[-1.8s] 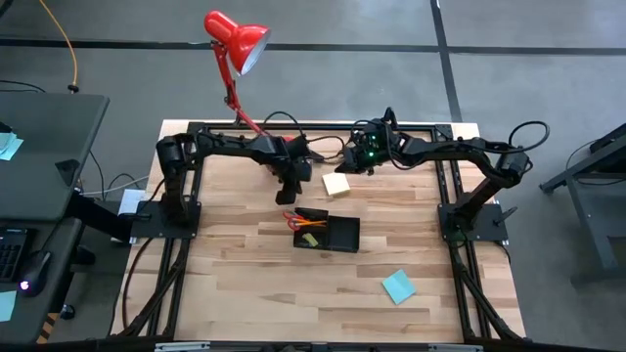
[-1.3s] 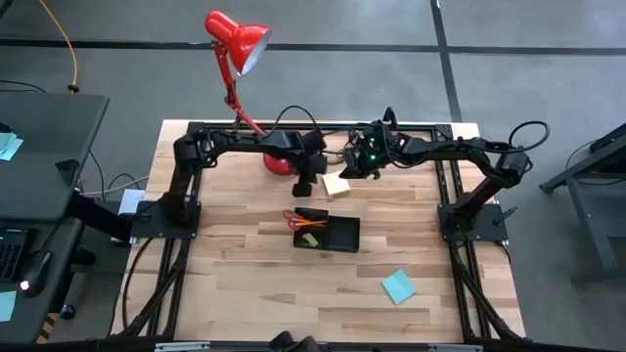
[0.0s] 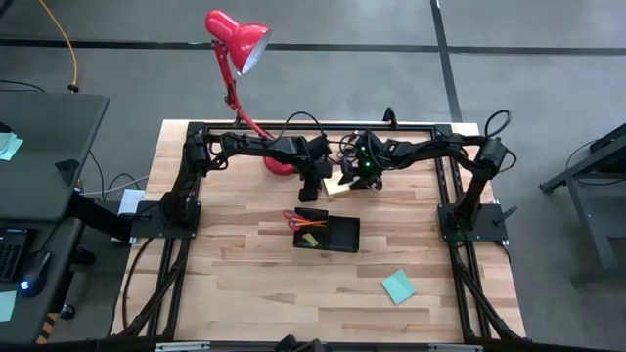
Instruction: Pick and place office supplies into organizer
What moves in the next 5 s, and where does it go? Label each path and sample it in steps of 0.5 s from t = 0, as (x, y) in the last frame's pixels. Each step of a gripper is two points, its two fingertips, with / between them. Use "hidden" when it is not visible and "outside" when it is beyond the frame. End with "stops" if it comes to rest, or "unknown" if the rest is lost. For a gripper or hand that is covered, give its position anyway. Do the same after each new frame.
yellow sticky note pad: (335, 184) (332, 183) (330, 181) (332, 177) (344, 178) (354, 209) (344, 232) (336, 235) stops
robot's left gripper: (321, 190)/(321, 190) (321, 190)/(321, 190) (319, 192)/(319, 192) (315, 193)/(315, 193) (317, 172)/(317, 172) (318, 150)/(318, 150) (309, 139)/(309, 139) (315, 140)/(315, 140) (317, 140)/(316, 140) (318, 139)/(318, 139) (327, 167)/(327, 167)
robot's right gripper: (339, 185)/(349, 190) (336, 182)/(345, 187) (328, 185)/(334, 188) (329, 178)/(330, 178) (349, 173)/(349, 173) (365, 212)/(365, 212) (349, 235)/(350, 235) (338, 233)/(340, 234) (335, 237)/(344, 240) (329, 227)/(340, 230) (367, 253)/(379, 251)

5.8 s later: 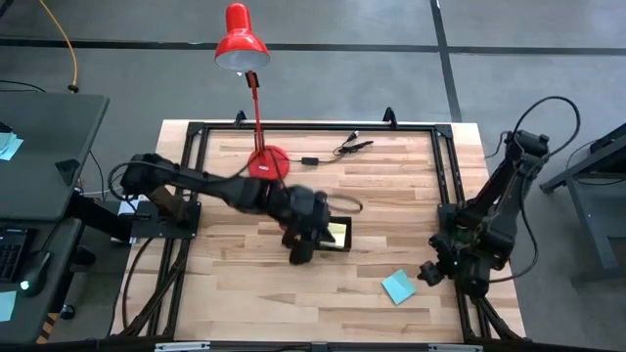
blue sticky note pad: (399, 286) (399, 286) (399, 286) (399, 286) (399, 286) (399, 286) (394, 287) (385, 286) (381, 280) (376, 268) (364, 237)
robot's left gripper: (336, 239)/(336, 239) (347, 283)/(347, 283) (354, 288)/(354, 288) (350, 307)/(350, 307) (372, 309)/(372, 309) (371, 297)/(371, 297) (373, 294)/(373, 294) (373, 292)/(373, 292) (359, 299)/(359, 299) (368, 281)/(368, 281) (359, 225)/(359, 225)
robot's right gripper: (419, 276)/(427, 272) (412, 277)/(420, 275) (405, 275)/(413, 273) (403, 276)/(411, 273) (407, 286)/(414, 282) (407, 285)/(416, 282) (397, 290)/(405, 288) (381, 288)/(389, 286) (381, 285)/(382, 285) (374, 276)/(374, 276) (357, 240)/(357, 240)

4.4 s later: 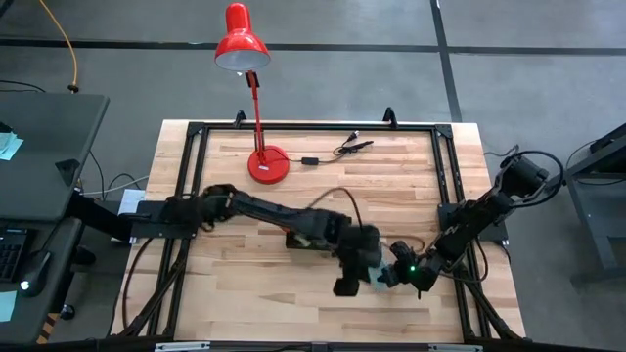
blue sticky note pad: (379, 274) (367, 243) (350, 218) (337, 221) (332, 232) stops
robot's left gripper: (367, 291)/(367, 291) (357, 230)/(357, 230) (367, 221)/(367, 221) (315, 188)/(315, 188) (293, 168)/(293, 168) (291, 168)/(291, 168) (291, 172)/(291, 172) (296, 183)/(295, 183) (308, 185)/(308, 185) (301, 168)/(301, 168) (271, 188)/(271, 188)
robot's right gripper: (378, 281)/(378, 281) (361, 246)/(361, 246) (346, 220)/(346, 220) (330, 227)/(330, 227) (331, 239)/(331, 239) (328, 236)/(335, 237) (324, 243)/(334, 244) (311, 209)/(320, 205) (310, 179)/(317, 173) (357, 176)/(360, 169) (385, 197)/(386, 189)

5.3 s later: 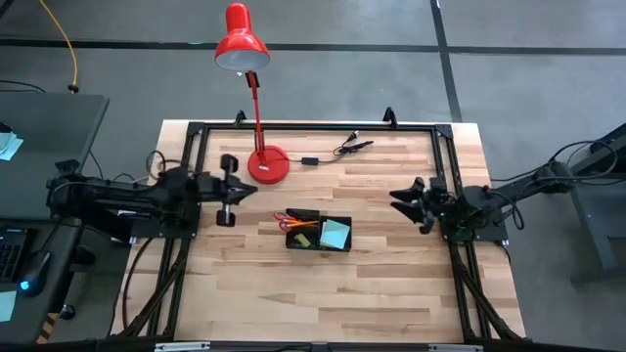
robot's left gripper: (260, 190)/(260, 191) (258, 204)/(258, 205) (260, 207)/(260, 208) (251, 217)/(251, 218) (244, 211)/(244, 211) (242, 218)/(242, 218) stops

